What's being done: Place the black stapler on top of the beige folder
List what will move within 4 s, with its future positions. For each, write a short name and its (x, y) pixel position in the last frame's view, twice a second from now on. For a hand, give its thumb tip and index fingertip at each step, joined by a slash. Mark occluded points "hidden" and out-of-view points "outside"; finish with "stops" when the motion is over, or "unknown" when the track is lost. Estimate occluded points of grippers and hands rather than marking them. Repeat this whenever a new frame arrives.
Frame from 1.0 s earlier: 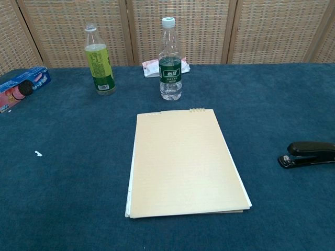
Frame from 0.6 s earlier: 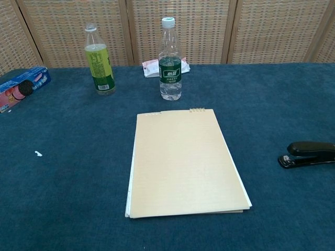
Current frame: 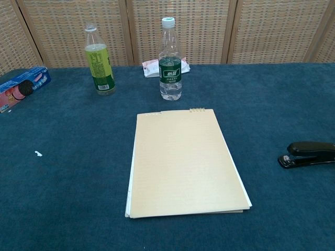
black stapler: (311, 154) (311, 154) (311, 154) (311, 154) (305, 147) (272, 139) (205, 132) (175, 150) (180, 166)
right robot hand: outside outside (331, 167)/(307, 120) (318, 168)/(299, 132) (311, 157)/(297, 137) (281, 148)/(269, 133) (215, 141)/(203, 124) (184, 158)/(171, 138) (202, 153)/(172, 100)

